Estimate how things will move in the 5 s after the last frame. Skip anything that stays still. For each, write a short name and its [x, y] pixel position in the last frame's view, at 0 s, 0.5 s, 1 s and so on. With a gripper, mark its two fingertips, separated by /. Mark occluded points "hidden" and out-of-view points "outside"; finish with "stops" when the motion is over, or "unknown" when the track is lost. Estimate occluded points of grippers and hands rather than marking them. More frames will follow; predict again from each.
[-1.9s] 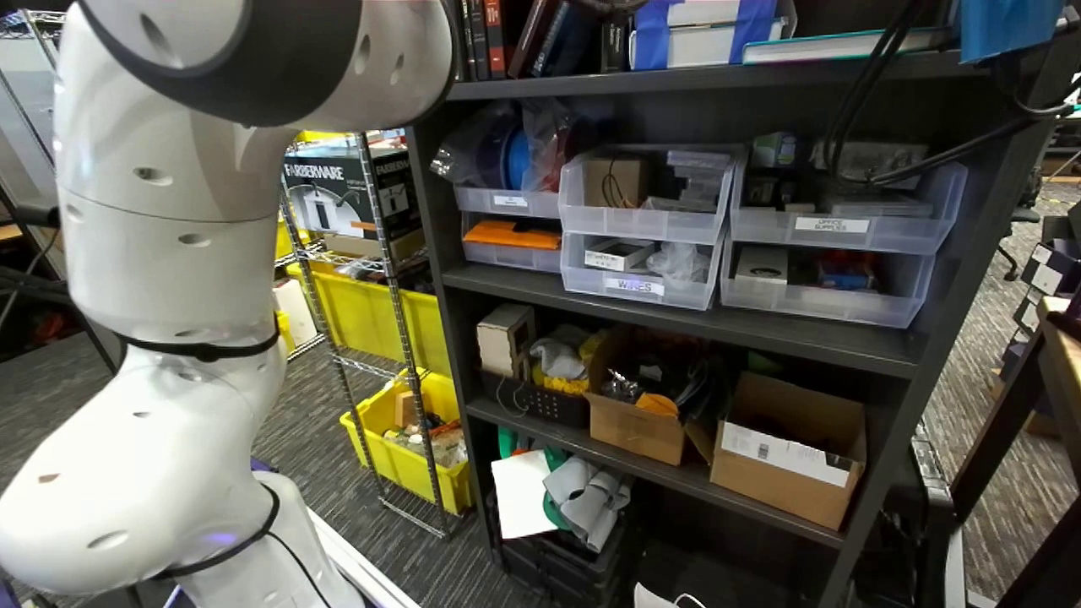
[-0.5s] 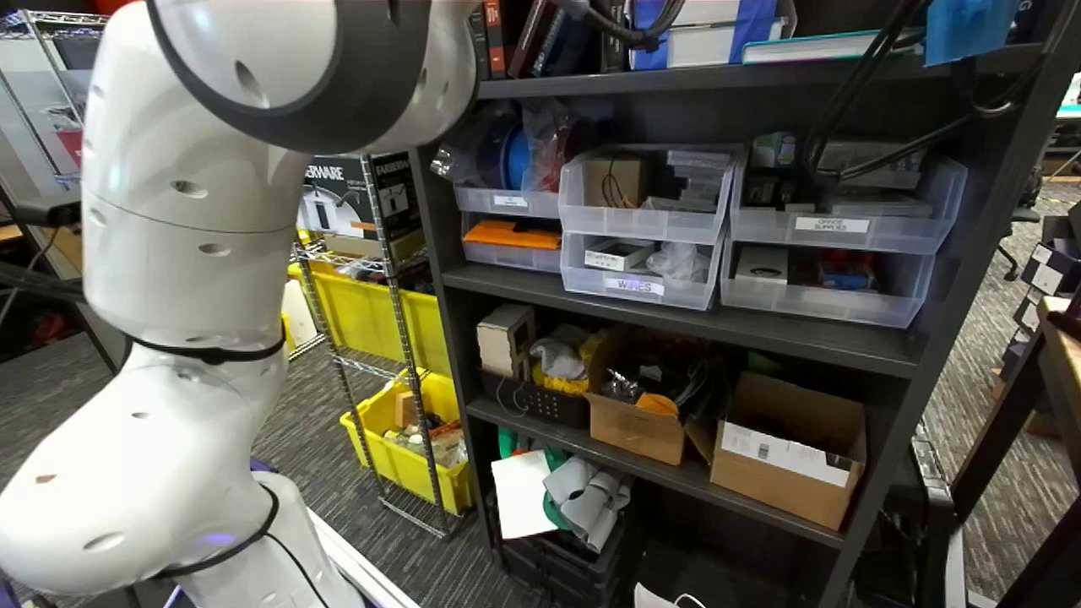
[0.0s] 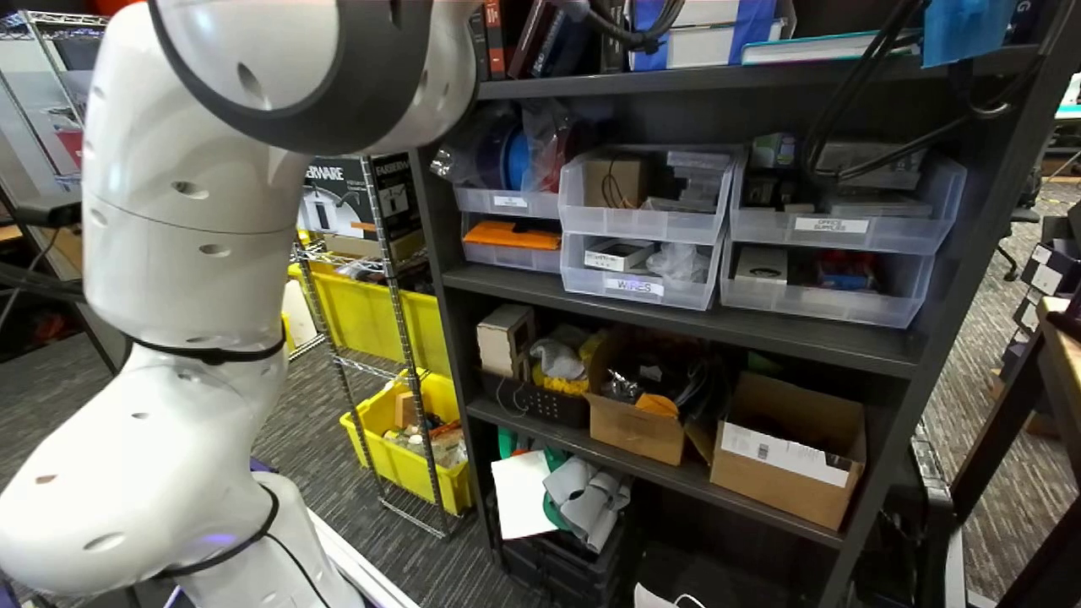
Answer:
gripper: [896, 38]/outside [895, 18]/outside [894, 8]/outside [896, 5]/outside [899, 9]/outside [900, 10]/outside [899, 8]/outside [898, 3]/outside outside [896, 12]/[889, 6] [896, 0]/outside

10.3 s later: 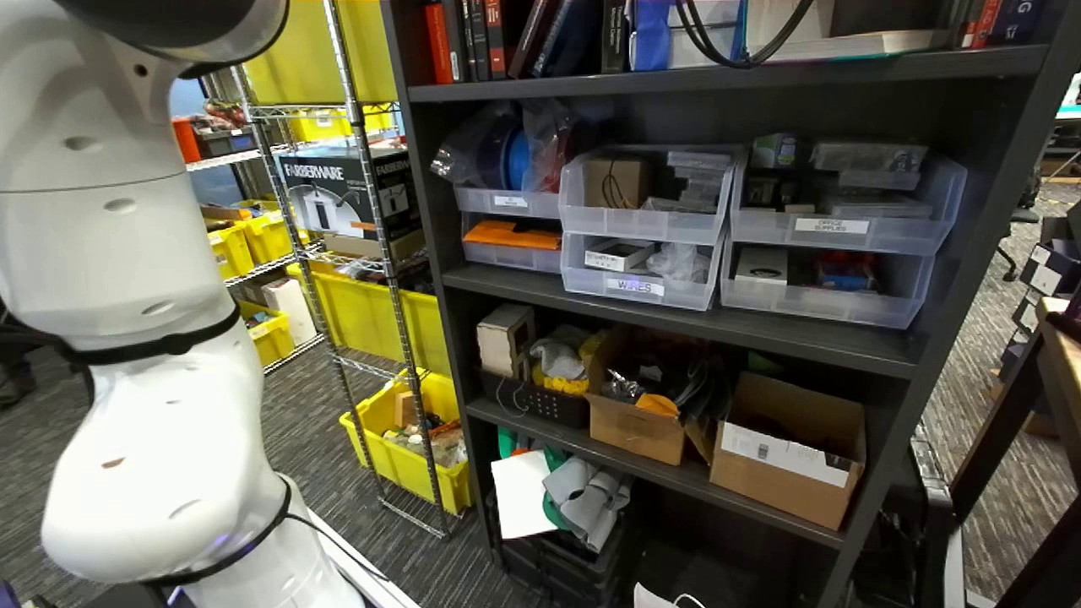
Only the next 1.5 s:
teal-covered book: [828, 25] [843, 41] stops
gripper: outside [706, 8]/outside [693, 45]/[650, 6] [687, 95]/[648, 53]

